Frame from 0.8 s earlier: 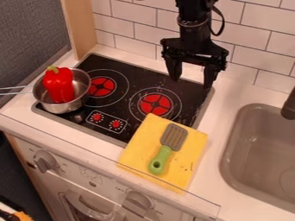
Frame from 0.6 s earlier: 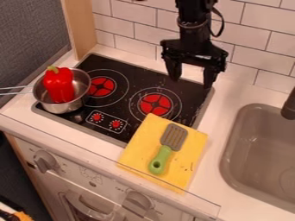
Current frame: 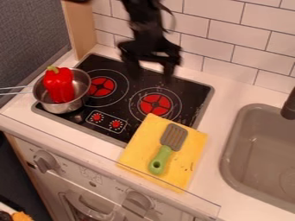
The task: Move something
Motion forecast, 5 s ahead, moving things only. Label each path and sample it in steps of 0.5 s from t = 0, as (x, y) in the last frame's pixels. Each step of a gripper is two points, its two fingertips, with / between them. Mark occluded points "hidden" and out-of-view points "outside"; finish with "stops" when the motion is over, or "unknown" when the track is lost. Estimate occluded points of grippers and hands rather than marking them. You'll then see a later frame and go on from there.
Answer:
red bell pepper: (59, 84) (59, 84) (58, 84) (58, 84) (58, 84) (58, 84) (58, 84) (55, 84) (55, 83) (105, 78) (155, 73)
black robot gripper: (135, 78)/(167, 82) (66, 50)/(102, 53) (57, 49)/(93, 51) (49, 48)/(83, 50) (41, 51)/(75, 52) (35, 60)/(69, 61) (30, 70)/(65, 70) (37, 75)/(58, 75) (42, 74)/(54, 74) (95, 69)/(106, 69) (149, 64)/(159, 63)

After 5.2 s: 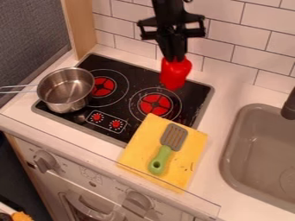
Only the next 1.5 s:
red bell pepper: (175, 72) (184, 83) stops
black robot gripper: (170, 61)/(180, 61) (177, 71)/(191, 71) (169, 66)/(200, 66) (167, 48)/(203, 50)

